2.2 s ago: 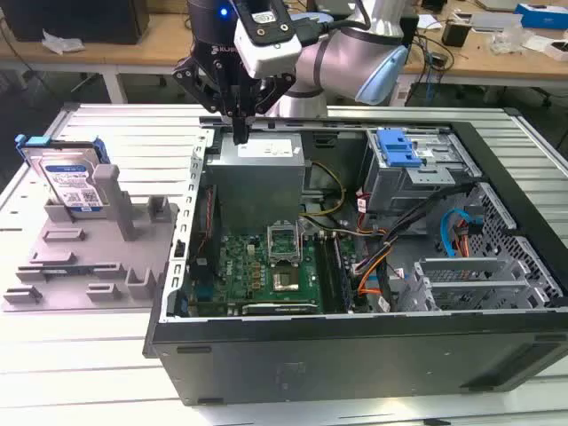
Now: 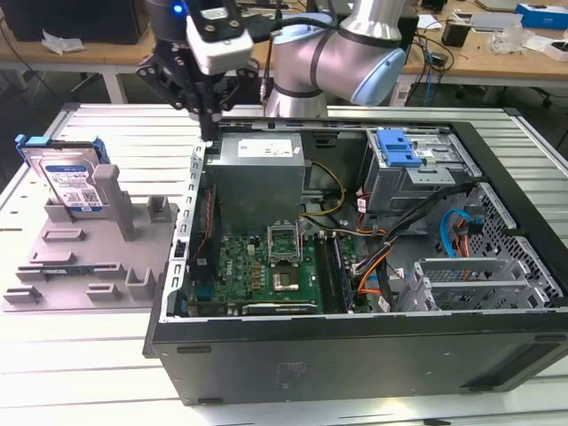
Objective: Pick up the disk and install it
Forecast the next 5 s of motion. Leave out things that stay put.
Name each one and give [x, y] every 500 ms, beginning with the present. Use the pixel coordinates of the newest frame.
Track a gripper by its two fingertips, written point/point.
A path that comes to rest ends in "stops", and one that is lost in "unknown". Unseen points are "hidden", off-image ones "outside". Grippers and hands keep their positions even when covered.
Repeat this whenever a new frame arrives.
gripper: [224, 146]/[224, 146] [208, 144]/[207, 144] [191, 142]/[190, 142] [176, 139]/[175, 139] [159, 137]/[159, 137] [141, 137]/[141, 137] [122, 136]/[122, 136] [108, 135]/[107, 135] [93, 133]/[93, 133] [83, 131]/[83, 131] [83, 131]/[82, 131]

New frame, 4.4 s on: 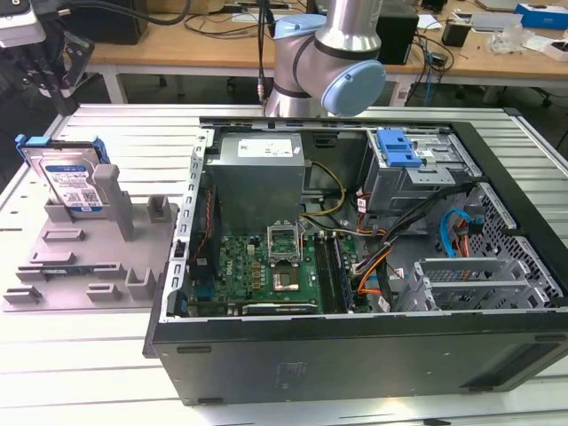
gripper: [83, 131]/[83, 131] [83, 131]/[82, 131] [83, 131]/[82, 131] [83, 131]/[82, 131] [82, 131]/[82, 131] [82, 131]/[81, 131] [86, 130]/[76, 132] [94, 127]/[65, 134] stops

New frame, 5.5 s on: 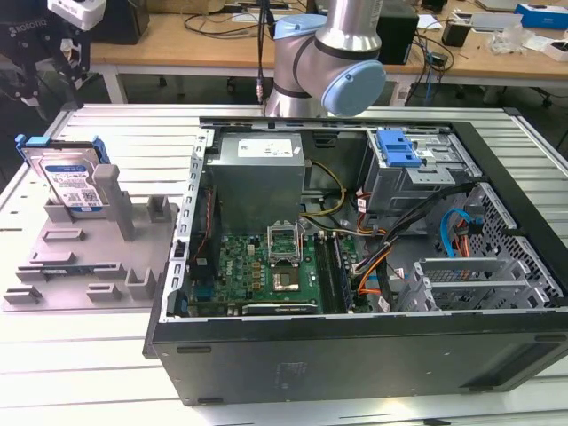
gripper: [88, 125]/[65, 139] [86, 125]/[66, 140] [84, 125]/[66, 141] [82, 126]/[68, 143] [81, 127]/[68, 144] [81, 128]/[71, 145] [79, 129]/[72, 146] [79, 129]/[72, 146] [70, 129]/[63, 146] [61, 129]/[53, 146] [58, 132]/[51, 149]

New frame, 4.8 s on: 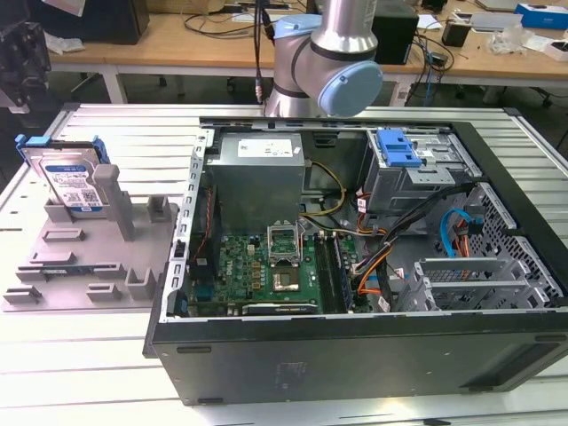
gripper: [59, 131]/[52, 148] [57, 136]/[49, 153] [58, 139]/[51, 156] [59, 142]/[52, 160] [59, 145]/[51, 162] [57, 148]/[50, 165] [59, 151]/[52, 168] [60, 153]/[53, 170] [61, 155]/[54, 172] stops

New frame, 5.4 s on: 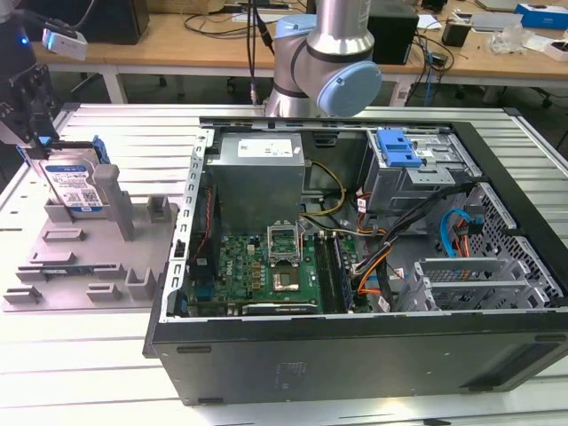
gripper: [64, 160]/[57, 177] [65, 162]/[58, 179] [66, 164]/[59, 181] [66, 165]/[59, 182] [67, 167]/[61, 184] [68, 171]/[63, 184] stops

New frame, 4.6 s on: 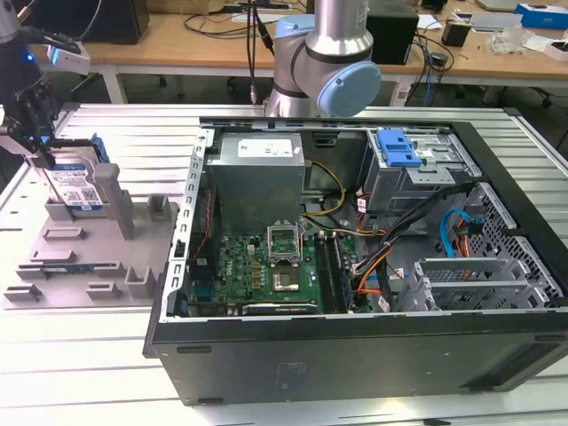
hard disk in blue caddy: [70, 175] [70, 175] [70, 175] [70, 175] [68, 170] [63, 163] [58, 152] [51, 139] [41, 117] [29, 89] [18, 59]
gripper: [67, 172]/[62, 184] [67, 172]/[62, 185] [67, 172]/[62, 185] [67, 172]/[62, 184] [64, 168]/[60, 180] [60, 160]/[55, 173] [53, 149]/[48, 161] [45, 135]/[39, 147] [30, 107]/[23, 119] [19, 86]/[11, 98] [3, 56]/outside

